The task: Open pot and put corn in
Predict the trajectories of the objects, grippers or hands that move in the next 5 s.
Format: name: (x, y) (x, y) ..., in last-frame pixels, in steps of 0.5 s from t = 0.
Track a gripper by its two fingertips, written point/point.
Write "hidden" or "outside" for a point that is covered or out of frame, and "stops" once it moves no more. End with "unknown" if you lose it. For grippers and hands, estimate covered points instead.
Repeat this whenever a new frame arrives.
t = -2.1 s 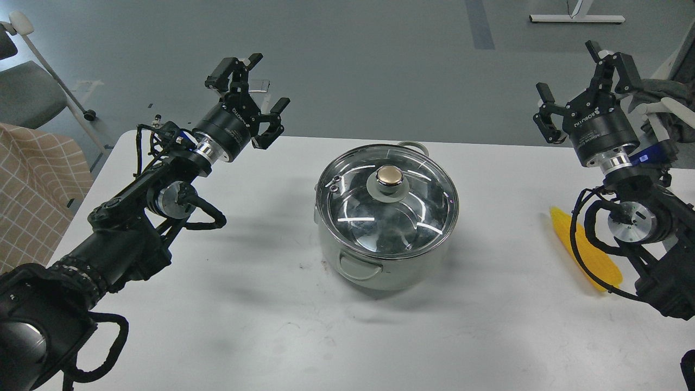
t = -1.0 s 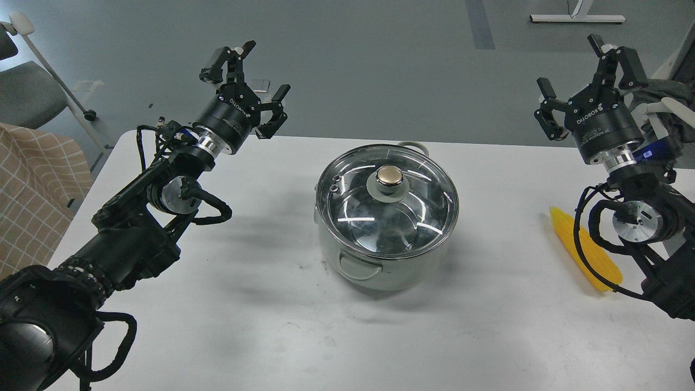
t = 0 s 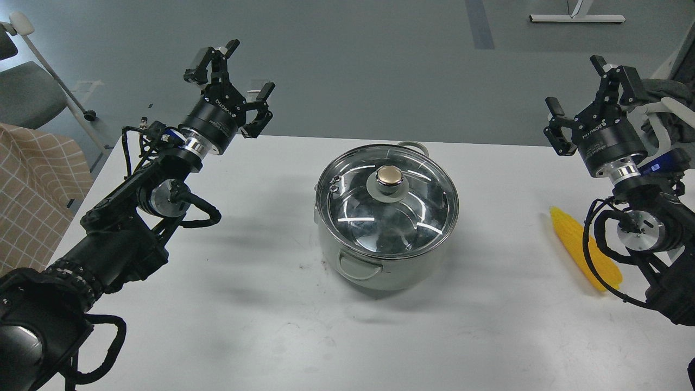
glass pot lid with gold knob: (388, 201) (388, 201) (388, 201) (388, 201) (388, 201) (388, 201) (391, 183) (298, 131) (230, 151) (213, 187) (195, 222)
robot's left gripper: (234, 43)/(268, 81) outside/(315, 27) (410, 136)/(384, 96) (399, 184)/(378, 144) (404, 192)/(384, 155) (399, 186)/(390, 170) (399, 172)/(396, 168) (330, 105)/(327, 100) (213, 142)/(209, 138) (176, 198)/(172, 195) (189, 212)/(184, 209)
robot's right gripper: (597, 58)/(553, 96) (592, 55)/(547, 93) (591, 57)/(546, 95) (589, 60)/(545, 97) (585, 64)/(543, 101) (584, 67)/(542, 104) (584, 67)/(542, 104) (587, 66)/(544, 103) (585, 66)/(542, 103) (584, 67)/(541, 104) (583, 72)/(541, 109)

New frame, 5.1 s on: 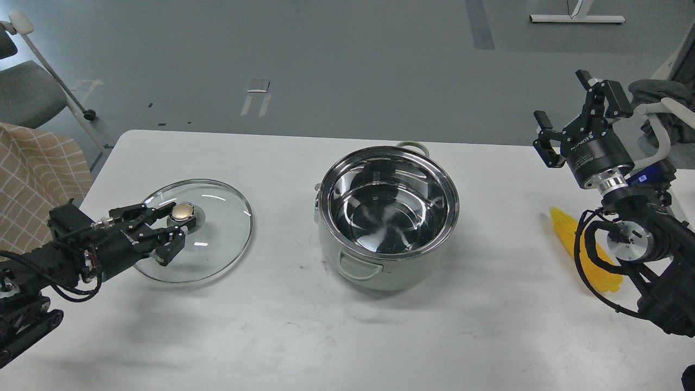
yellow corn cob: (586, 250) (586, 250) (586, 250) (586, 250) (586, 250) (586, 250) (585, 250) (587, 230) (564, 146) (470, 109) (405, 178)
robot's left gripper: (191, 214)/(186, 210) (194, 218)/(185, 212) (200, 227)/(172, 207) (189, 174)/(154, 159) outside/(182, 38) outside/(218, 26) outside/(229, 29) outside/(231, 24) stops
robot's right gripper: (582, 74)/(541, 110) (582, 75)/(541, 111) (582, 75)/(541, 112) (592, 70)/(550, 107) (610, 56)/(609, 91) (605, 197)/(644, 192) (580, 248)/(615, 240) (582, 254)/(582, 254) (597, 138)/(597, 138) (457, 107)/(457, 107) (404, 189)/(405, 188)

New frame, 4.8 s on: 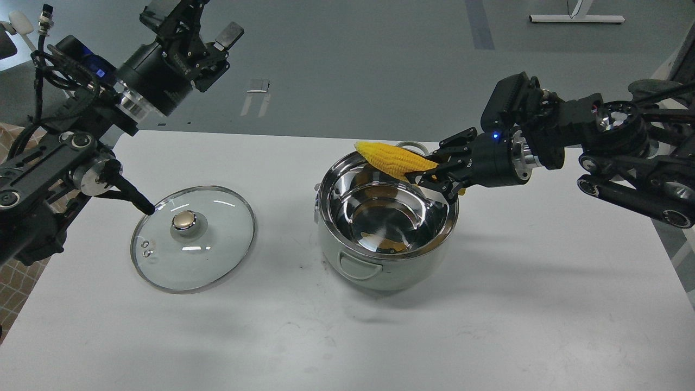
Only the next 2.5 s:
yellow corn cob: (410, 168) (396, 195) (398, 202) (393, 213) (389, 220) (389, 220)
robot's left gripper: outside/(236, 22) outside/(234, 20) outside/(236, 24) outside/(235, 24) outside/(218, 20) (201, 23)/(230, 67)
robot's right gripper: (414, 175)/(415, 174) (399, 206)/(401, 201) (397, 218)/(410, 195) (395, 217)/(416, 183) (401, 53)/(435, 40) outside/(486, 32)

